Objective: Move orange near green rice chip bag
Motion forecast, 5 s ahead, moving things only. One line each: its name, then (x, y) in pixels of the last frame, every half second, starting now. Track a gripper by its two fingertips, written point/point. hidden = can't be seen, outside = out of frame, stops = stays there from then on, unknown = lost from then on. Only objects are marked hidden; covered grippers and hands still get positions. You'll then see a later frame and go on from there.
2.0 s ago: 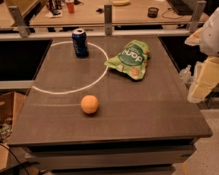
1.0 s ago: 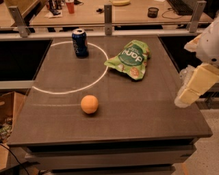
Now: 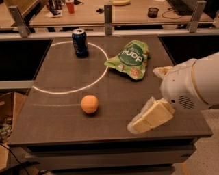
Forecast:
robot gripper: (130, 129)/(155, 71) (118, 132)/(147, 74) (113, 130)/(146, 75) (103, 131)/(141, 81) (93, 133)/(135, 86) (83, 133)/(128, 90) (76, 131)/(120, 90) (71, 128)/(114, 88) (70, 122)/(106, 90) (77, 114)/(96, 95) (81, 111)/(96, 97)

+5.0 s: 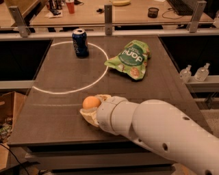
orange: (92, 105) (100, 106) (103, 106) stops
robot gripper: (81, 111)/(96, 97) (89, 111)/(105, 98) (92, 111)/(107, 99) stops

